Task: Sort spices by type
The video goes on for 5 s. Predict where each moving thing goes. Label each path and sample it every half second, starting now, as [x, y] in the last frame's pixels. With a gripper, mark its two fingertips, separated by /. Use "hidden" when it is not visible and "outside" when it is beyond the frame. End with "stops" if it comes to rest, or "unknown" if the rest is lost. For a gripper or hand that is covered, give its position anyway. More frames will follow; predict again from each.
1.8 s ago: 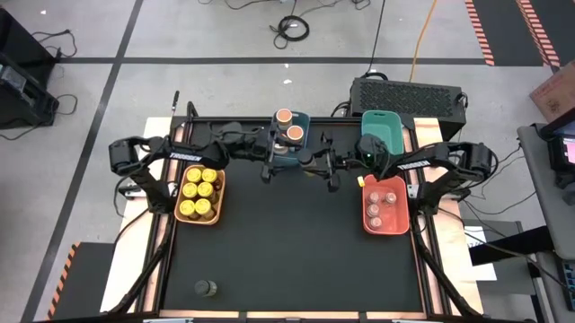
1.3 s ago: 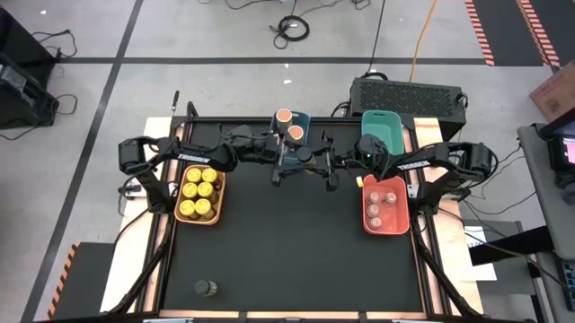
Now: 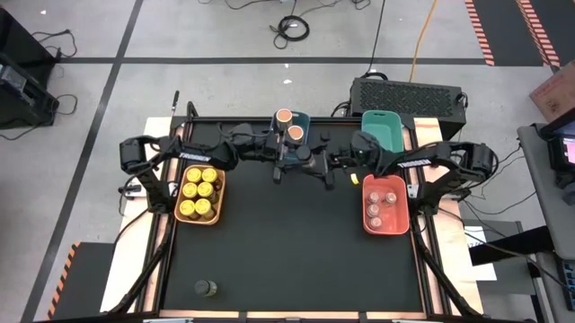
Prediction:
black-capped spice jar: [305, 158] [290, 158] [284, 165] [288, 178] [292, 185] [294, 188] [295, 190] [294, 190] [304, 177] [321, 157] [340, 139]
left gripper: [308, 154]/[305, 166] [295, 154]/[290, 165] [291, 162]/[284, 172] [295, 174]/[287, 183] [299, 180]/[291, 189] [301, 183]/[293, 192] [302, 184]/[294, 193] [303, 184]/[293, 194] [292, 168]/[284, 181] [275, 144]/[270, 161] [260, 125]/[259, 145]
right gripper: [300, 153]/[303, 169] [298, 148]/[302, 168] [296, 155]/[303, 176] [292, 167]/[301, 187] [292, 172]/[302, 192] [292, 175]/[302, 194] [291, 179]/[300, 196] [290, 183]/[298, 195] [301, 172]/[307, 183] [318, 152]/[324, 162] [337, 134]/[341, 144]

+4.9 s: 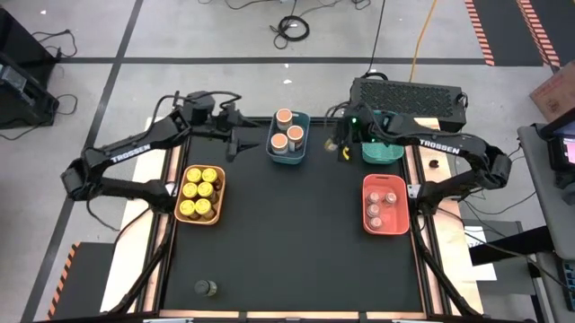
black-capped spice jar: [335, 141] [360, 131] [371, 127] [376, 129] stops
left gripper: [261, 125]/[260, 144] [259, 128]/[258, 148] [258, 129]/[258, 148] [258, 130]/[258, 148] [258, 130]/[258, 148] [238, 156]/[234, 178] [236, 192]/[225, 224] [216, 257]/[195, 271] [215, 269]/[195, 281] [215, 280]/[195, 291] [215, 284]/[199, 293]
right gripper: [332, 136]/[337, 146] [358, 126]/[359, 136] [370, 120]/[367, 131] [378, 122]/[371, 132] [380, 120]/[370, 133] [357, 107]/[349, 127] [304, 146]/[305, 167] [288, 187]/[290, 209] [276, 202]/[278, 225] [264, 218]/[265, 240] [262, 223]/[263, 246]

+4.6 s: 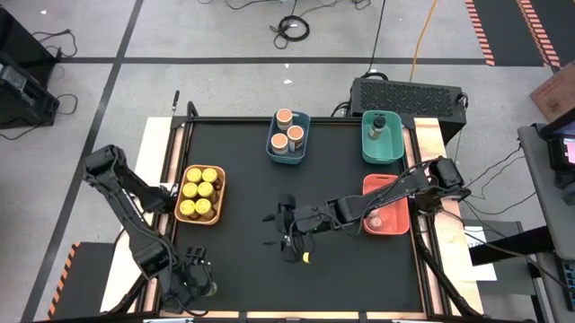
black-capped spice jar: [206, 288] [206, 288] [206, 288] [213, 275] [232, 241] [259, 204] [292, 173] [326, 160] [327, 161] stops
left gripper: [215, 283]/[195, 293] [215, 284]/[199, 293] [214, 284]/[202, 293] [221, 271]/[210, 280] [238, 236]/[228, 246] [262, 198]/[255, 208] [292, 166]/[287, 177] [325, 154]/[320, 164] [327, 154]/[321, 165] [328, 155]/[322, 165] [319, 148]/[308, 158]
right gripper: [261, 221]/[262, 243] [263, 223]/[264, 247] [264, 224]/[264, 249] [272, 216]/[273, 240] [293, 194]/[294, 219] [318, 173]/[315, 196] [343, 159]/[337, 180] [346, 156]/[340, 175] [340, 154]/[336, 174] [334, 153]/[331, 172] [334, 151]/[331, 167]

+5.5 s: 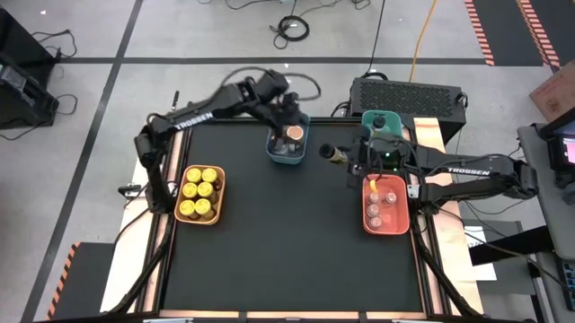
black-capped spice jar: [333, 154] [321, 157] [308, 159] [296, 161] [288, 164] [288, 164] [288, 163] [287, 158] [285, 163] [284, 171] [285, 173]
left gripper: [304, 135]/[285, 145] [296, 140]/[281, 153] [287, 144]/[278, 161] [279, 149]/[274, 169] [286, 153]/[278, 171] [292, 156]/[285, 173] [292, 158]/[287, 170] [291, 153]/[287, 164] [291, 159]/[286, 169] [290, 167]/[284, 177] [291, 169]/[284, 178]
right gripper: [338, 149]/[335, 161] [323, 152]/[321, 163] [307, 155]/[307, 166] [292, 158]/[293, 169] [285, 160]/[286, 170] [285, 160]/[286, 170] [285, 158]/[286, 172] [292, 150]/[291, 172] [300, 151]/[300, 177] [305, 157]/[309, 184] [305, 165]/[310, 187]

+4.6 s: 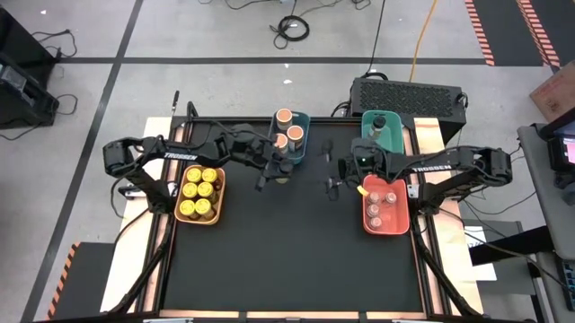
black-capped spice jar: [284, 171] [285, 173] [288, 179] [287, 182] [285, 186] [283, 190] [280, 196] [280, 210] [282, 209] [287, 192] [290, 187]
left gripper: [290, 168]/[284, 178] [291, 170]/[284, 179] [296, 174]/[287, 183] [296, 178]/[287, 187] [294, 182]/[284, 190] [292, 186]/[282, 194] [289, 192]/[279, 199] [289, 206]/[279, 213] [291, 206]/[281, 212] [295, 189]/[286, 198] [297, 184]/[289, 194]
right gripper: [305, 161]/[311, 186] [305, 166]/[310, 188] [303, 167]/[309, 188] [300, 171]/[305, 194] [298, 175]/[305, 198] [297, 179]/[305, 202] [296, 183]/[305, 206] [290, 194]/[300, 216] [291, 192]/[300, 214] [297, 180]/[305, 202] [296, 177]/[303, 199]

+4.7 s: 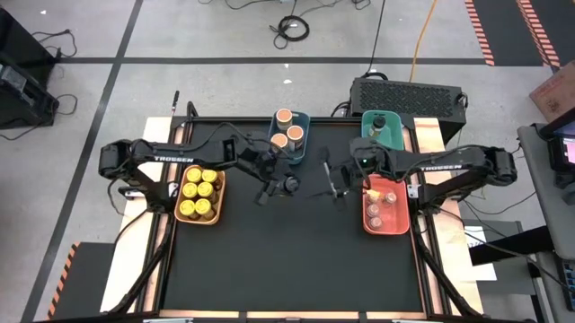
black-capped spice jar: [289, 185] [291, 188] [292, 191] [292, 192] [293, 187] [315, 162] [358, 143] [371, 142] [377, 147] stops
left gripper: [296, 182]/[288, 192] [298, 186]/[289, 195] [299, 188]/[290, 198] [299, 188]/[289, 199] [296, 178]/[284, 195] [274, 146]/[270, 169] [263, 142]/[260, 163] [256, 142]/[254, 164] stops
right gripper: [300, 175]/[307, 197] [294, 179]/[301, 201] [288, 182]/[295, 204] [287, 184]/[293, 202] [289, 183]/[294, 194] [311, 157]/[314, 168] [354, 138]/[354, 149] [370, 137]/[367, 148] [376, 141]/[372, 152] [378, 142]/[374, 153] [373, 137]/[367, 154]

